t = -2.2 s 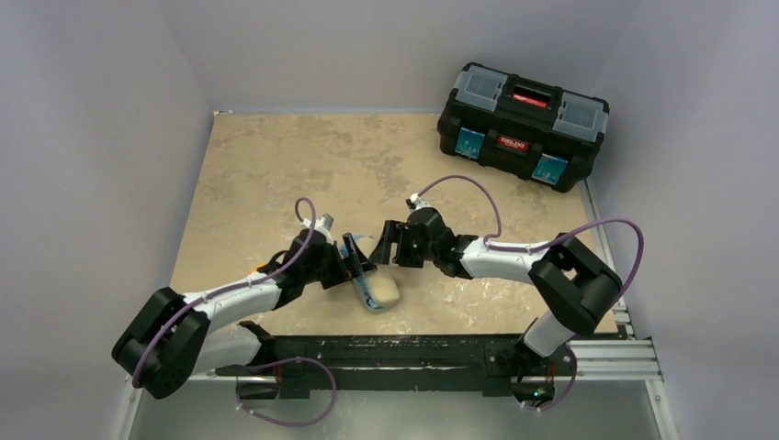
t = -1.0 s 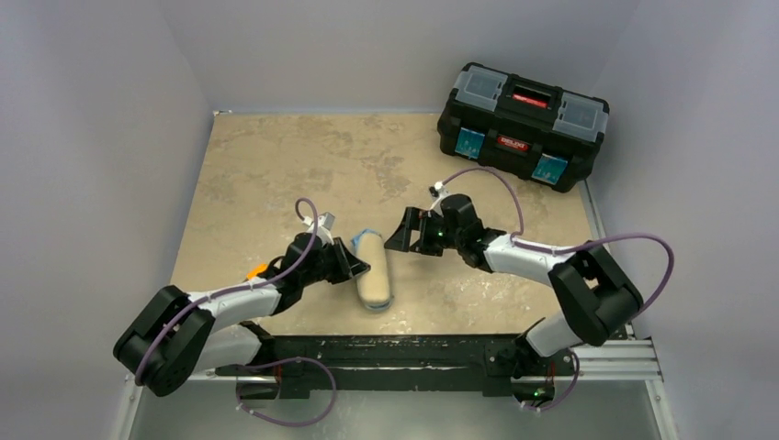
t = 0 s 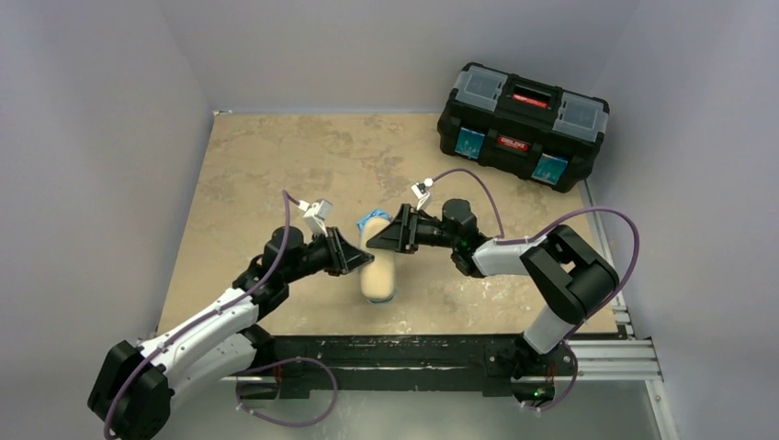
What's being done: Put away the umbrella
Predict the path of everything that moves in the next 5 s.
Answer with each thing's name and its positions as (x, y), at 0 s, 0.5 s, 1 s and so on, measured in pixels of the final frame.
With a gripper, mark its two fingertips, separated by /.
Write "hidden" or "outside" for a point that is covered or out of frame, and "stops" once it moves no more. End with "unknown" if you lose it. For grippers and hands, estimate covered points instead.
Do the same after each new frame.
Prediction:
beige zip case holding a blue umbrella: (377, 258) (374, 248) (370, 238) (369, 228) (358, 217) (346, 207) (336, 202) stops
robot's left gripper: (368, 256)/(371, 257) (361, 251)/(378, 254) (350, 237)/(371, 240) (359, 237)/(378, 239) (374, 239)/(381, 240) (357, 230)/(367, 234) (336, 210)/(350, 216) stops
robot's right gripper: (367, 243)/(373, 246) (366, 235)/(370, 238) (362, 220)/(362, 222) (362, 210)/(359, 209) (359, 211)/(356, 209) (374, 193)/(386, 176) (362, 255)/(380, 221) (346, 256)/(360, 225) (341, 245)/(350, 227) (342, 240)/(344, 237) (344, 242)/(345, 241)

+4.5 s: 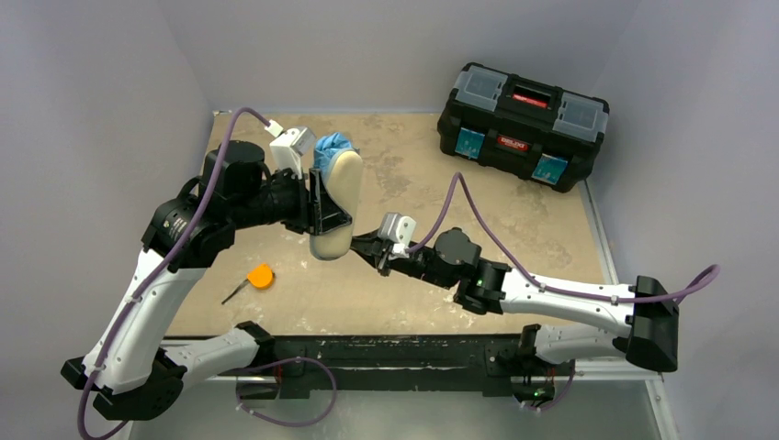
beige zip case holding a blue umbrella: (335, 201) (333, 203) (331, 204) (321, 206) (313, 206) (298, 199) (278, 192) (271, 193) (277, 196) (296, 197) (319, 202)
robot's left gripper: (336, 214)/(350, 218) (333, 215)/(348, 218) (330, 216)/(346, 218) (320, 217)/(336, 219) (310, 213)/(327, 213) (297, 207)/(315, 206) (278, 200)/(297, 196) (264, 198)/(283, 192) (279, 203)/(298, 199) (289, 204)/(307, 201) (319, 208)/(333, 213)
robot's right gripper: (343, 239)/(343, 237) (344, 243)/(344, 242) (336, 261)/(336, 259) (322, 269)/(322, 268) (300, 268)/(300, 267) (283, 264)/(284, 263) (266, 253)/(267, 253) (251, 249)/(251, 249) (254, 275)/(260, 260) (326, 290)/(337, 257) (362, 210)/(381, 193)

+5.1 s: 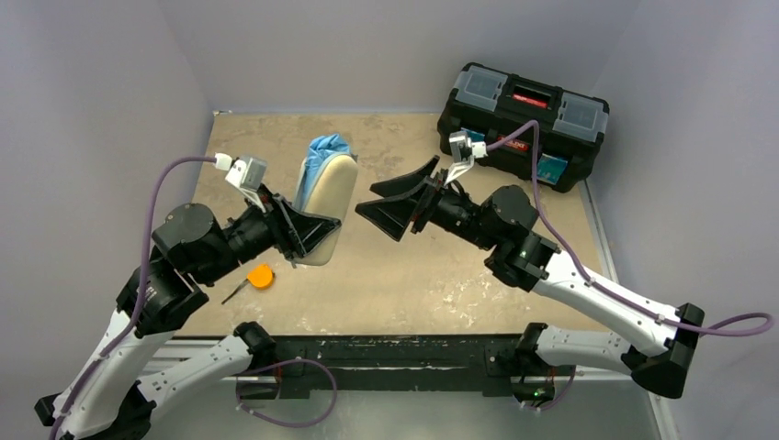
beige zip case holding a blue umbrella: (324, 204) (333, 205) (348, 201) (349, 209) (358, 224) (358, 264) (359, 270) (359, 269) (359, 269) (354, 272) (353, 273)
robot's left gripper: (327, 211)/(339, 218) (342, 214)/(347, 225) (364, 210)/(365, 220) (347, 209)/(362, 230) (326, 223)/(353, 236) (287, 265)/(324, 269) (293, 278)/(329, 278) (305, 275)/(338, 273) (306, 269)/(334, 265) (304, 275)/(331, 270) (304, 275)/(331, 271)
robot's right gripper: (357, 203)/(372, 184) (354, 188)/(349, 163) (350, 178)/(343, 168) (345, 182)/(343, 173) (356, 196)/(359, 188) (342, 260)/(347, 256) (343, 261)/(357, 246) (357, 244)/(377, 229) (356, 246)/(379, 238) (344, 252)/(366, 245) (336, 255)/(358, 248)

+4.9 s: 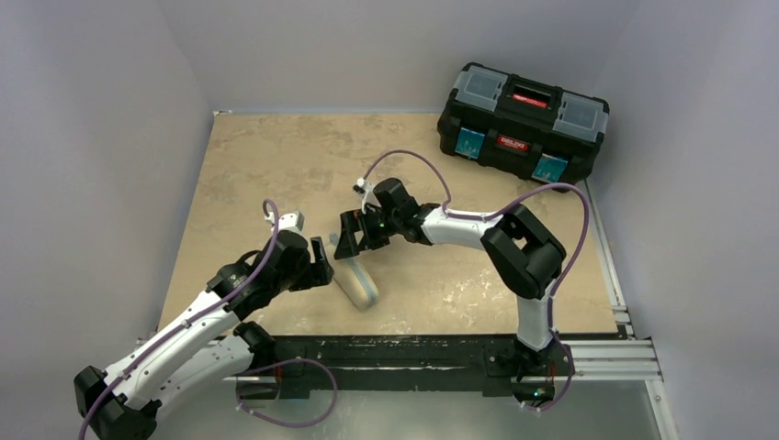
beige zip case holding a blue umbrella: (353, 273) (353, 273) (353, 273) (352, 276) (365, 234) (384, 191) (396, 189) stops
robot's left gripper: (304, 275)/(331, 271) (305, 274)/(332, 270) (305, 275)/(331, 271) (304, 275)/(331, 271) (301, 274)/(330, 270) (324, 253)/(351, 261) (368, 235)/(386, 260) (382, 228)/(392, 248) (390, 231)/(397, 244) (395, 234)/(397, 238) (389, 233)/(389, 234)
robot's right gripper: (336, 255)/(358, 248) (328, 254)/(352, 244) (332, 266)/(357, 253) (333, 272)/(350, 260) (335, 264)/(351, 256) (368, 171)/(383, 171) (380, 175)/(395, 178) (383, 170)/(398, 174) stops

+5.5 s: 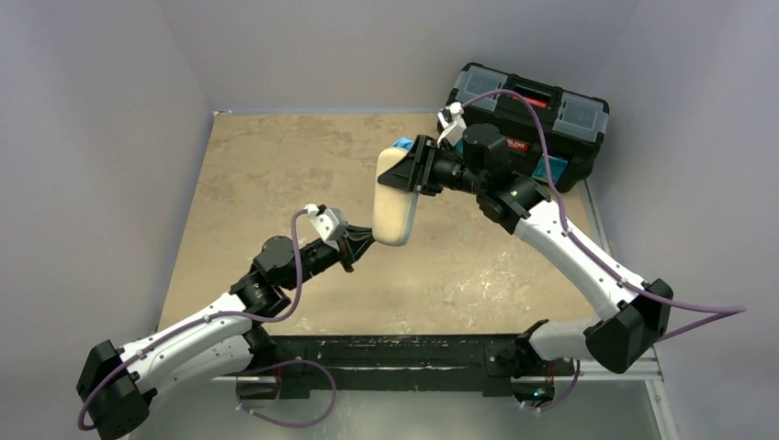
beige zip case holding a blue umbrella: (396, 194) (389, 214) (388, 235) (394, 261) (394, 255) (394, 248) (392, 243) (387, 238) (382, 233) (380, 236) (372, 244)
robot's left gripper: (378, 229)/(379, 230) (369, 232)/(370, 233) (363, 232)/(364, 233) (339, 195)/(346, 200) (322, 213)/(332, 220) (356, 229)/(358, 230) (366, 223)/(367, 224) (366, 218)/(367, 219) (368, 214)/(369, 215) (366, 219)/(367, 220) (341, 223)/(352, 230)
robot's right gripper: (381, 179)/(393, 182) (373, 202)/(383, 202) (375, 228)/(383, 226) (380, 254)/(385, 253) (377, 238)/(372, 233) (386, 239)/(376, 230) (386, 237)/(376, 229) (378, 231)/(369, 223) (354, 235)/(344, 226) (349, 243)/(340, 235) (340, 251)/(336, 241)

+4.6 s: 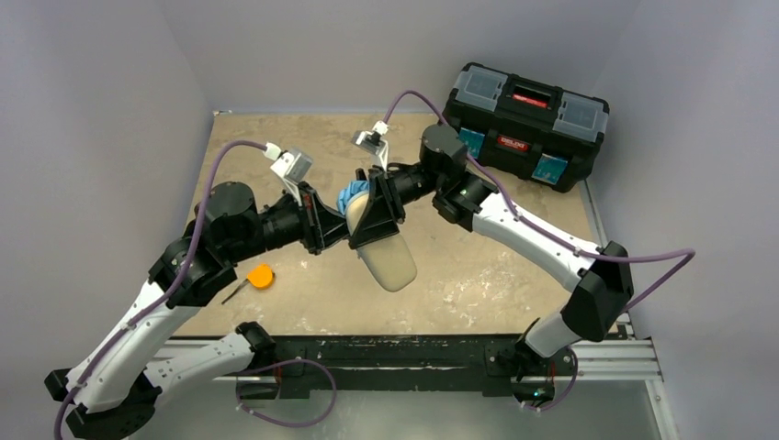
beige zip case holding a blue umbrella: (380, 238) (369, 247) (371, 257) (385, 237) (391, 237) stops
robot's left gripper: (363, 223)/(364, 224) (336, 219)/(348, 226) (307, 180)/(324, 188) (333, 235)/(349, 253) (367, 237)/(375, 253) (372, 235)/(378, 248) (376, 241)/(376, 243) (365, 229)/(366, 231) (358, 217)/(360, 221) (356, 235)/(365, 253) (370, 230)/(377, 244)
robot's right gripper: (346, 246)/(339, 238) (338, 248)/(336, 239) (340, 257)/(341, 250) (355, 228)/(363, 226) (361, 224)/(370, 224) (361, 224)/(370, 224) (360, 223)/(369, 223) (361, 227)/(370, 226) (365, 233)/(373, 233) (364, 227)/(373, 226) (364, 225)/(374, 225)

